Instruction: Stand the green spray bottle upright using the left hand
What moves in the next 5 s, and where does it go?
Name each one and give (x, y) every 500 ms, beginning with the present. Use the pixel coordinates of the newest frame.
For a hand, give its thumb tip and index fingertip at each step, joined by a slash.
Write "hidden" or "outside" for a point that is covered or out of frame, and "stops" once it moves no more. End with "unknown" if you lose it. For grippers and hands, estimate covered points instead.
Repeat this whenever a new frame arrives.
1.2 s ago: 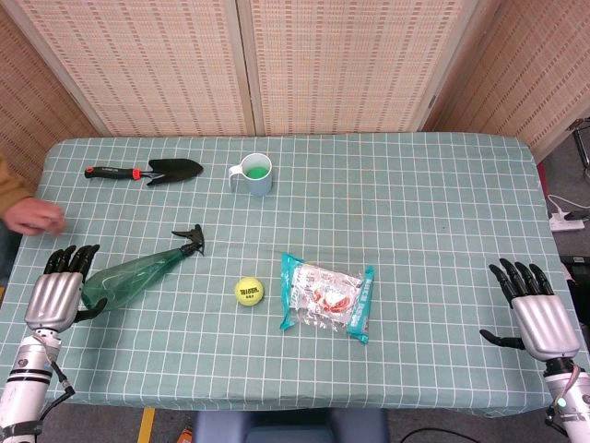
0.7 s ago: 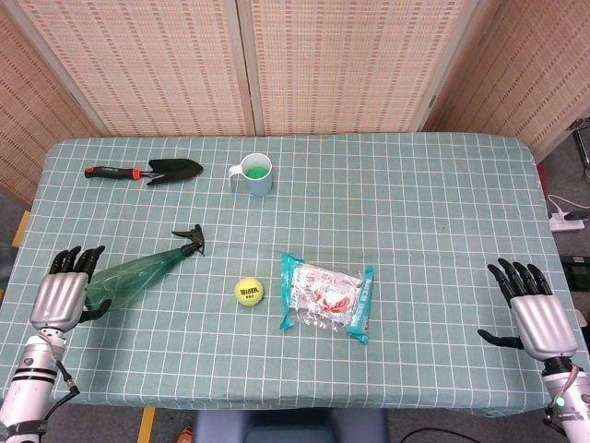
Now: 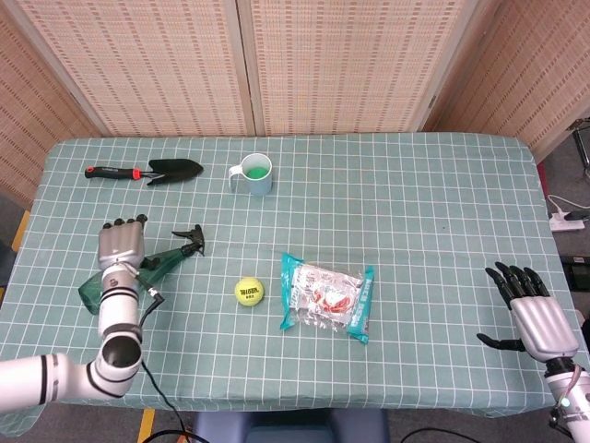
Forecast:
green spray bottle: (136, 274) (136, 274) (136, 274) (136, 274) (136, 274) (136, 274) (132, 276) (170, 209) (180, 180) (155, 179) (147, 188)
left robot hand: (158, 261)/(143, 217) (170, 258)/(145, 231) (180, 254)/(157, 234) (186, 252)/(162, 236) (187, 251)/(166, 239) (185, 250)/(164, 239) (182, 246)/(161, 235) (202, 209)/(187, 175) (190, 179)/(175, 161) (156, 176)/(139, 161) (147, 186)/(130, 171)
right robot hand: (478, 335)/(487, 269) (479, 339)/(488, 271) (479, 338)/(489, 271) (478, 337)/(488, 270) (479, 336)/(490, 269) (479, 335)/(489, 269) (479, 336)/(490, 269) (482, 336)/(492, 269) (482, 332)/(494, 267) (484, 324)/(500, 261) (486, 321)/(506, 260)

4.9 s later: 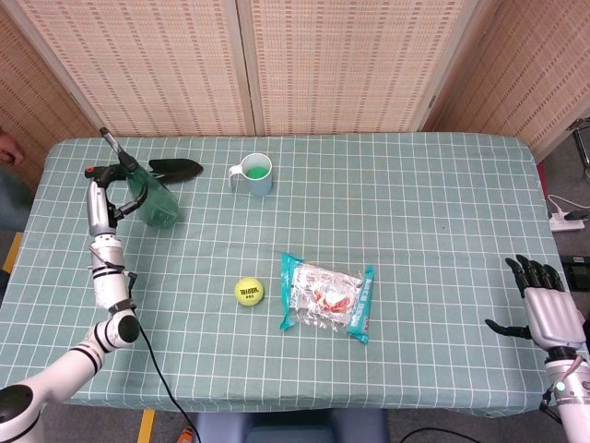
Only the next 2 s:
green spray bottle: (146, 186) (150, 195) (149, 195) (141, 196) (142, 199)
left robot hand: (146, 185)/(129, 169) (150, 194)/(134, 179) (151, 197)/(112, 159) (141, 200)/(96, 160) (120, 205)/(73, 165)
right robot hand: (486, 321)/(506, 259) (487, 321)/(508, 260) (486, 321)/(507, 259) (481, 322)/(501, 259) (472, 323)/(490, 259)
human hand: (15, 163)/(20, 160) (32, 155)/(38, 153) (37, 146)/(43, 149) (42, 149)/(49, 152) (41, 140)/(51, 147)

